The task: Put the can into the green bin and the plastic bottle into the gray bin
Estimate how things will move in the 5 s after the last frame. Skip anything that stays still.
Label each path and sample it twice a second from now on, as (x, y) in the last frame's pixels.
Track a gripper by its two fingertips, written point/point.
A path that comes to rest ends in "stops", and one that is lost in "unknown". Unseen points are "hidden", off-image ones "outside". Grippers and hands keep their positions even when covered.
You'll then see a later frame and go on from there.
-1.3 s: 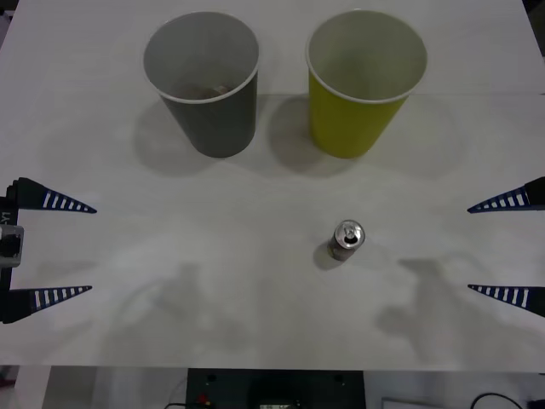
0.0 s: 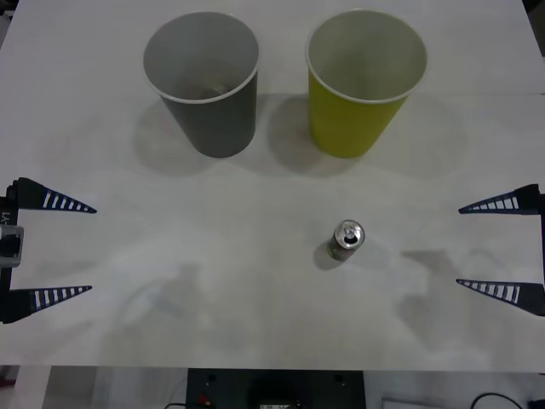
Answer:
black Pepsi can: (346, 240) (346, 240) (346, 240) (346, 240) (346, 240) (346, 240) (346, 240) (345, 240) (344, 240) (354, 239) (383, 222)
robot's right gripper: (461, 278)/(463, 214) (443, 281)/(448, 220) (416, 282)/(425, 225) (385, 278)/(396, 227) (353, 271)/(368, 223) (331, 266)/(350, 221) (320, 267)/(339, 221) (320, 253)/(328, 234) (323, 245)/(325, 241) (338, 242)/(339, 238) (358, 235)/(360, 232)

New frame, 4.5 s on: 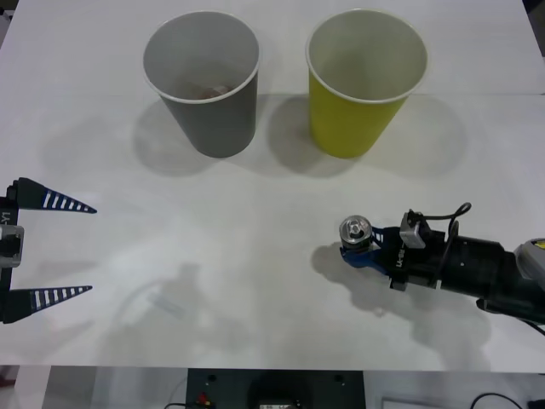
black Pepsi can: (356, 239) (385, 220) (415, 201) (450, 164) (461, 105) (431, 55) (391, 31) (364, 76) hidden hidden hidden
robot's right gripper: (340, 242)/(341, 238) (359, 234)/(361, 230) (390, 206)/(393, 204) (432, 169)/(435, 167) (439, 115)/(442, 113) (413, 60)/(416, 58) (376, 38)/(379, 37) (362, 43)/(382, 29) (377, 49)/(411, 19) (422, 91)/(446, 49) (455, 156)/(466, 97)

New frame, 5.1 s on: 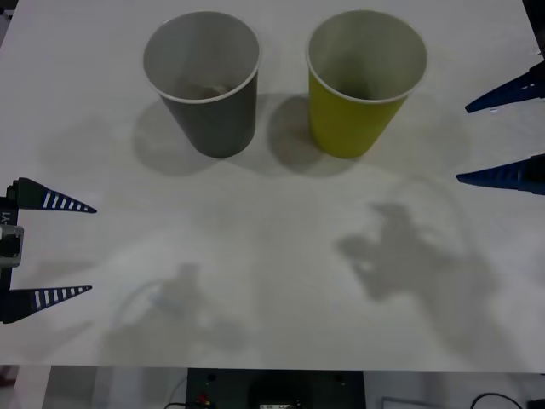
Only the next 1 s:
robot's right gripper: (465, 173)/(472, 111) (490, 234)/(487, 164) (496, 265)/(492, 195)

